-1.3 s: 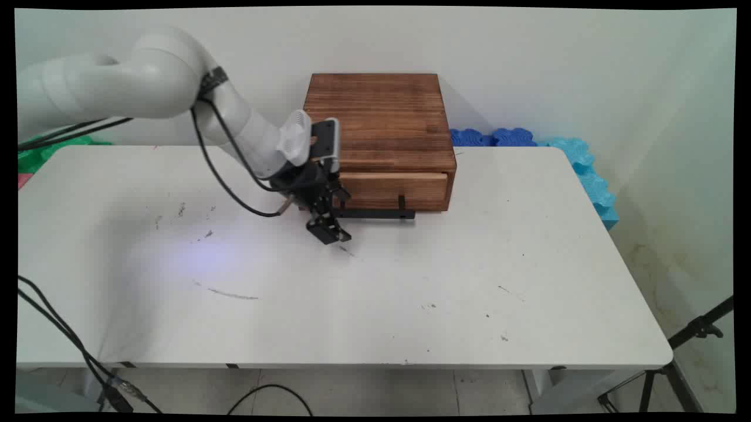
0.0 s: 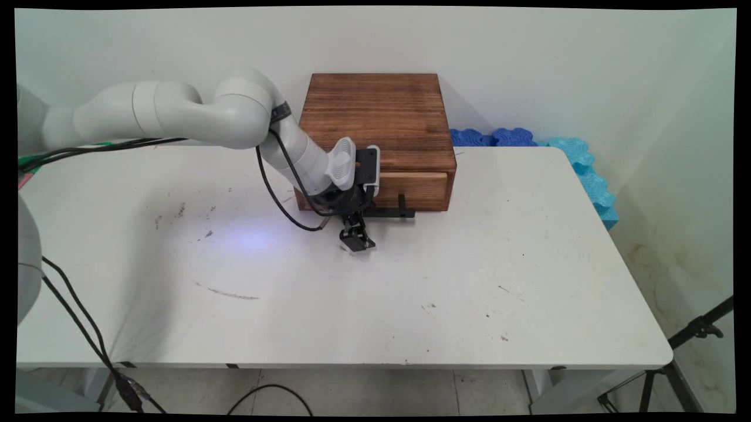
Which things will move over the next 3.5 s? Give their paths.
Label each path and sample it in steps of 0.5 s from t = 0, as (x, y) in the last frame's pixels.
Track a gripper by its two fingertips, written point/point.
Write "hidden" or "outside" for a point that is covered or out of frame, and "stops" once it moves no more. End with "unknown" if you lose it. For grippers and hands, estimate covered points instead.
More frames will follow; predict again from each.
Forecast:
wooden drawer with black handle: (375, 188) (375, 188) (375, 191) (375, 199) (375, 208) (375, 218) (375, 227) (375, 236)
blue snack packet: hidden hidden hidden hidden hidden (388, 179) (388, 190) (388, 201)
green wrapped candy: hidden hidden hidden hidden (380, 190) (381, 206) (381, 222) (381, 236)
yellow snack packet: hidden hidden hidden hidden hidden (332, 205) (331, 220) (329, 234)
black robot gripper: (371, 206)/(373, 245) (372, 209)/(375, 247) (371, 216)/(375, 256) (370, 229)/(374, 273) (369, 247)/(373, 294) (367, 267)/(372, 317) (365, 287)/(370, 341) (363, 306)/(369, 361)

